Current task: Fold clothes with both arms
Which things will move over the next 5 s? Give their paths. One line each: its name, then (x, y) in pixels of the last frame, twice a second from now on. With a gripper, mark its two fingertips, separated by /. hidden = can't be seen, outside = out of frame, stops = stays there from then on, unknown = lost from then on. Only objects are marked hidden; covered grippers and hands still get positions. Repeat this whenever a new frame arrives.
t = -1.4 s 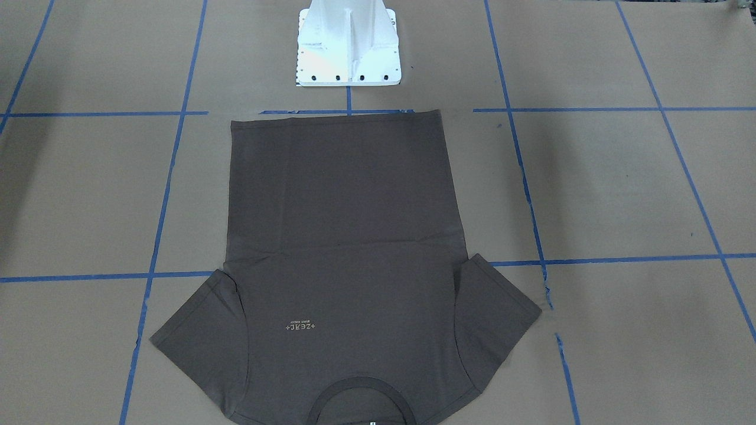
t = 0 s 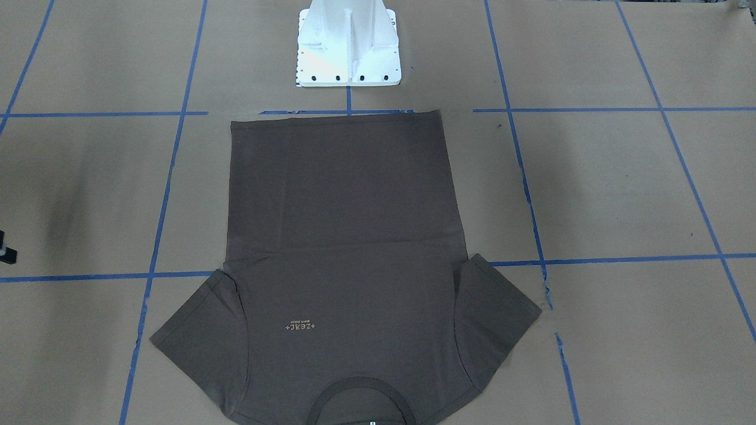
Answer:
robot's left gripper: outside outside/(751, 244) outside/(751, 250) outside/(751, 252) outside/(751, 253) outside/(751, 253) outside/(752, 254) outside/(753, 254) outside/(747, 259) (690, 285)/(638, 274) (592, 288)/(548, 287)
robot's right gripper: (8, 255)/outside (118, 312)/(68, 327) (179, 331)/(131, 342) (181, 338)/(136, 347) (177, 342)/(152, 347) (172, 346)/(172, 346) (223, 344)/(222, 345) (300, 326)/(299, 326) (319, 317)/(287, 328) (276, 304)/(224, 314) (195, 277)/(140, 292)

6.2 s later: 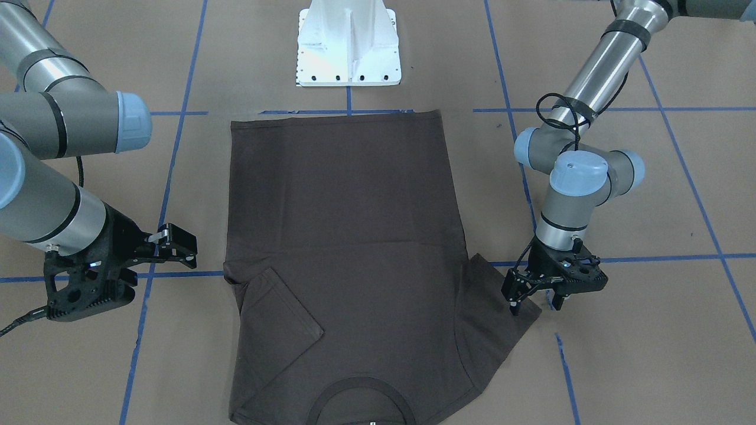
robot's left gripper: (553, 308)/(514, 312) (549, 310)/(513, 313) (536, 314)/(520, 316) (514, 317)/(513, 317) (465, 318)/(464, 318) (426, 326)/(425, 326) (416, 328)/(413, 328) (430, 305)/(392, 310) (484, 243)/(438, 241) (512, 185)/(465, 179) (510, 175)/(462, 169)
robot's right gripper: (193, 263)/(139, 280) (195, 263)/(141, 280) (194, 263)/(140, 280) (193, 263)/(139, 279) (191, 263)/(138, 279) (190, 264)/(136, 280) (190, 264)/(136, 280) (193, 255)/(140, 267) (225, 201)/(179, 205) (232, 158)/(195, 161) (253, 133)/(218, 134)

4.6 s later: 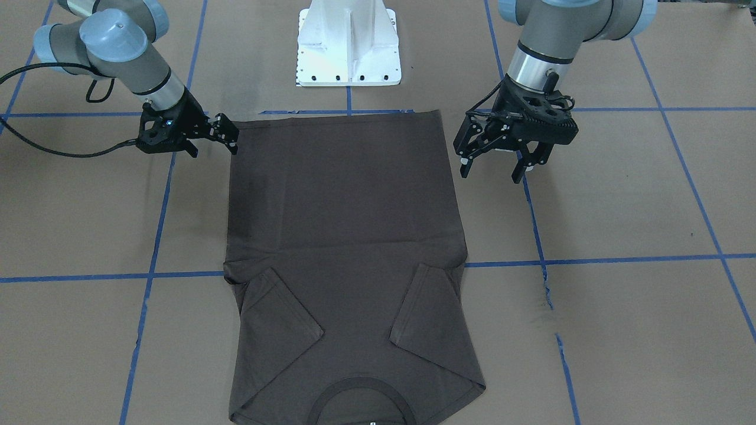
robot's left gripper: (512, 182)/(465, 176) (509, 175)/(461, 169) (508, 174)/(460, 168) (508, 174)/(459, 168) (508, 175)/(459, 168) (508, 175)/(459, 168) (509, 174)/(461, 168) (492, 146)/(452, 147) (462, 109)/(430, 118) (451, 107)/(422, 119) (445, 110)/(419, 121)
robot's right gripper: (234, 154)/(197, 157) (254, 131)/(219, 132) (253, 125)/(218, 125) (254, 125)/(221, 124) (251, 125)/(227, 125) (239, 126)/(237, 126) (240, 125)/(239, 125) (244, 119)/(243, 119) (246, 119)/(245, 119) stops

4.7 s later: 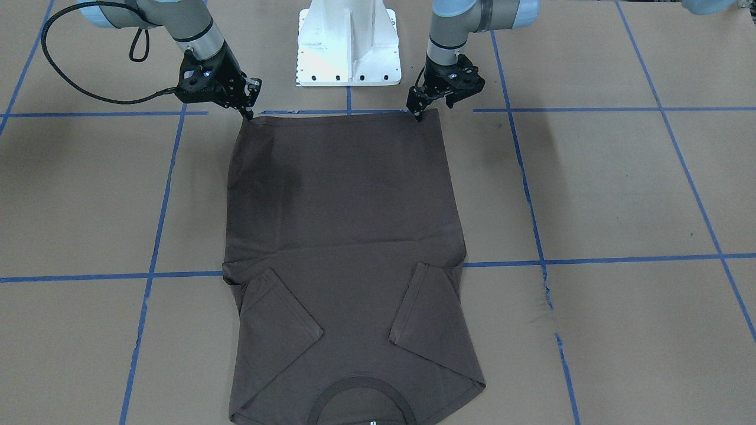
dark brown T-shirt: (348, 275) (350, 273) (352, 271) (352, 270) (353, 236) (354, 201) (355, 207) (360, 250) (362, 261) (363, 266) (364, 270)
robot's left gripper: (448, 108)/(419, 120) (444, 111)/(420, 121) (435, 115)/(428, 119) (429, 109)/(428, 109) (425, 73)/(424, 73) (425, 37)/(424, 37) (442, 69)/(441, 69) (469, 149)/(468, 149) (492, 230)/(491, 230) (497, 275)/(495, 275) (496, 283)/(494, 284)
robot's right gripper: (251, 119)/(250, 119) (250, 120)/(250, 120) (250, 118)/(250, 118) (248, 117)/(247, 117) (238, 86)/(237, 86) (234, 57)/(233, 57) (229, 98)/(228, 99) (225, 185)/(225, 185) (232, 256)/(231, 256) (240, 299)/(239, 299) (246, 317)/(245, 317)

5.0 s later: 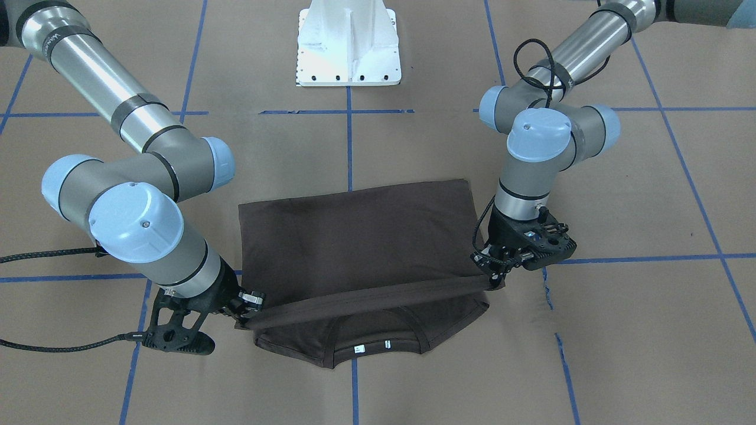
dark brown T-shirt: (364, 270) (364, 270) (364, 270) (363, 270) (363, 270) (363, 270) (363, 270) (359, 268) (351, 260) (342, 252) (322, 225)
robot's left gripper: (496, 283)/(495, 284) (495, 286)/(493, 286) (493, 287)/(491, 288) (504, 281)/(477, 290) (504, 272)/(464, 284) (496, 258)/(455, 269) (492, 251)/(451, 262) (492, 251)/(451, 261) (493, 250)/(452, 260) (494, 244)/(453, 254) (491, 235)/(450, 244)
robot's right gripper: (245, 317)/(244, 317) (251, 320)/(250, 320) (249, 323)/(248, 323) (264, 321)/(244, 320) (280, 284)/(237, 282) (275, 228)/(236, 226) (268, 212)/(230, 210) (267, 213)/(235, 211) (254, 215)/(247, 214) (238, 175)/(237, 175) (227, 88)/(226, 88)

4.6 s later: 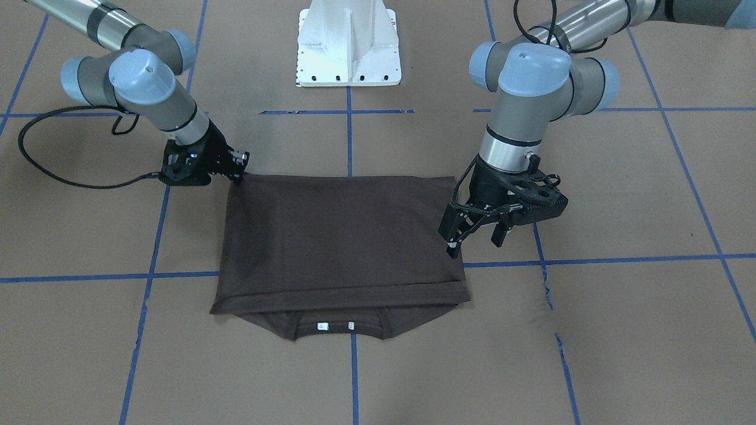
dark brown T-shirt: (341, 251) (320, 222) (298, 192) (281, 170) (281, 170) (281, 170) (290, 177) (309, 191) (328, 206) (341, 224) (351, 244)
robot's left gripper: (494, 243)/(453, 253) (490, 234)/(450, 243) (467, 212)/(428, 219) (418, 146)/(389, 157) (408, 138)/(387, 148) (408, 144)/(391, 153) (405, 154)/(404, 154) (420, 176)/(420, 176) (447, 254)/(446, 254) (435, 327)/(435, 328) (435, 347)/(422, 351)
robot's right gripper: (235, 165)/(234, 165) (229, 82)/(227, 83) (249, 61)/(224, 65) (261, 84)/(225, 90) (260, 94)/(224, 101) (258, 96)/(222, 103) (257, 98)/(222, 104) (256, 101)/(221, 107) stops

